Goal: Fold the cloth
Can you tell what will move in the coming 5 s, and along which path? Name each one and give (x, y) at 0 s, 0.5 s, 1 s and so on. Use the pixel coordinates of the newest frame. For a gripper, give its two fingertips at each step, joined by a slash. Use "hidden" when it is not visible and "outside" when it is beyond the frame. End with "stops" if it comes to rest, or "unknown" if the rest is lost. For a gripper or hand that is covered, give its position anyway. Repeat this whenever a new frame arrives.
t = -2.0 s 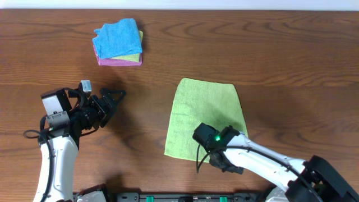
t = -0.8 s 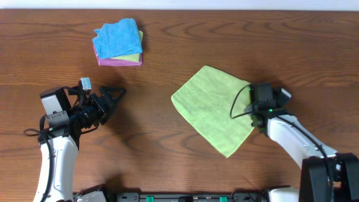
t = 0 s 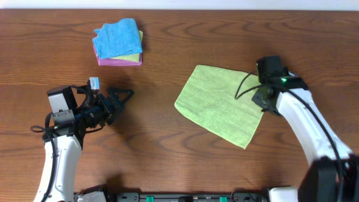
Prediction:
light green cloth: (225, 103) (225, 103) (225, 103) (225, 103) (225, 103) (226, 103) (226, 103) (226, 104) (226, 104) (224, 105) (217, 104)
robot's left gripper: (125, 105)/(132, 92) (135, 102)/(148, 90) (148, 97)/(164, 86) (161, 90)/(177, 83) (172, 93)/(189, 87) (177, 96)/(192, 89) (190, 102)/(198, 99) (186, 108)/(196, 105) (185, 111)/(191, 110) (189, 112)/(189, 112) (171, 106)/(171, 106)
robot's right gripper: (268, 103)/(273, 106) (252, 119)/(260, 125) (239, 135)/(245, 141) (234, 133)/(239, 138) (233, 133)/(237, 138) (233, 134)/(237, 138) (233, 134)/(237, 138) (233, 133)/(238, 138) (233, 133)/(238, 139) (233, 130)/(243, 141) (241, 135)/(251, 146)

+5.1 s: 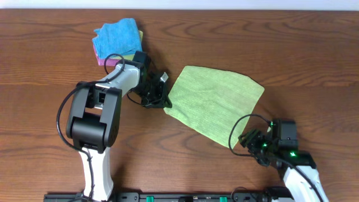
light green cloth: (214, 104) (214, 104) (214, 104) (214, 103) (204, 79) (207, 50) (217, 46) (217, 42) (212, 44) (211, 70) (210, 97)
robot's left gripper: (171, 107)/(172, 107) (173, 107)/(174, 107) (174, 107)/(174, 107) (173, 104)/(173, 104) (167, 61)/(167, 61) (168, 33)/(168, 33) (172, 27)/(173, 27) (171, 25)/(171, 25) (172, 28)/(172, 28) (163, 61)/(163, 60) (171, 93)/(172, 93)
robot's right gripper: (240, 137)/(249, 148) (234, 129)/(241, 140) (225, 124)/(231, 133) (224, 130)/(224, 130) (232, 74)/(232, 74) (239, 45)/(239, 45) (247, 33)/(247, 33) (248, 27)/(248, 27) (239, 36)/(239, 36) (247, 75)/(247, 75) (245, 109)/(245, 109)

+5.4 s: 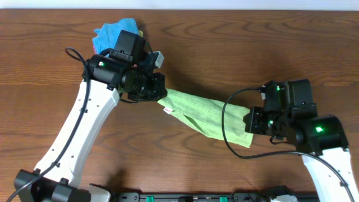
light green cloth: (209, 117) (212, 104) (208, 93) (205, 84) (205, 84) (205, 84) (205, 84) (205, 85) stops
robot's left gripper: (166, 93)/(166, 93) (168, 81)/(169, 81) (172, 69)/(172, 68) (155, 63)/(175, 57) (157, 59)/(175, 54) (169, 66)/(175, 64) (169, 72)/(174, 70) (169, 72)/(174, 70) (160, 69)/(165, 67) (155, 67)/(164, 63) (155, 67)/(168, 59)
robot's right gripper: (244, 118)/(244, 118) (238, 92)/(238, 92) (232, 75)/(232, 75) (226, 70)/(240, 74) (206, 73)/(215, 75) (191, 81)/(198, 84) (184, 88)/(190, 90) (171, 95)/(175, 96) (165, 110)/(166, 110) (175, 122)/(175, 122) (204, 109)/(215, 110)

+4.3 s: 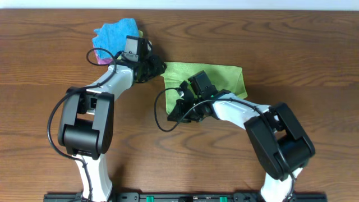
robot's left gripper: (158, 70)/(166, 66) (154, 64)/(165, 57) (156, 85)/(170, 74) (154, 106)/(167, 95) (170, 110)/(181, 99) (177, 108)/(178, 108) stops
robot's right gripper: (168, 119)/(168, 119) (185, 117)/(191, 117) (233, 101)/(247, 107) (249, 104)/(260, 112) (249, 104)/(259, 111) (249, 100)/(263, 109) (240, 104)/(251, 113) (234, 95)/(242, 102) (235, 93)/(244, 102) (238, 90)/(247, 98) (235, 93)/(243, 100)

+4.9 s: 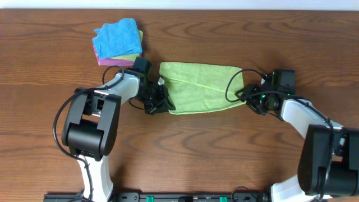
light green cloth: (203, 88) (202, 88) (202, 88) (205, 77) (206, 55) (206, 51) (205, 61) (199, 72) (197, 78) (197, 83) (197, 88)
robot's left gripper: (175, 109)/(175, 109) (175, 109)/(175, 109) (175, 105)/(175, 105) (167, 53)/(167, 53) (166, 32)/(166, 32) (168, 12)/(168, 11) (169, 52)/(169, 52) (161, 85)/(162, 85) (160, 102)/(160, 102) (158, 127)/(158, 127) (158, 95)/(159, 95)
robot's right gripper: (236, 93)/(244, 100) (235, 97)/(242, 104) (238, 105)/(238, 105) (251, 68)/(251, 68) (253, 44)/(253, 44) (253, 23)/(253, 23) (247, 58)/(247, 58) (238, 82)/(238, 82) (237, 106)/(237, 106) (235, 134)/(235, 134) (238, 98)/(238, 98)

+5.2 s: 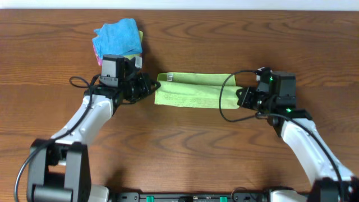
light green cloth: (197, 90) (197, 89) (196, 88) (196, 88) (196, 88) (196, 88) (196, 88) (196, 87) (195, 86) (190, 85) (184, 82)
robot's left gripper: (159, 84)/(159, 84) (159, 76)/(159, 75) (157, 74)/(157, 74) (153, 75)/(157, 72) (163, 79)/(164, 78) (165, 87)/(165, 87) (163, 89)/(163, 89) stops
robot's right gripper: (237, 91)/(237, 91) (235, 84)/(235, 84) (232, 84)/(232, 84) (225, 84)/(236, 88) (228, 90)/(245, 99) (226, 94)/(241, 107) (223, 93)/(236, 107) (221, 86)/(228, 94) (220, 85)/(220, 85) (209, 78)/(209, 78) (190, 71)/(190, 71)

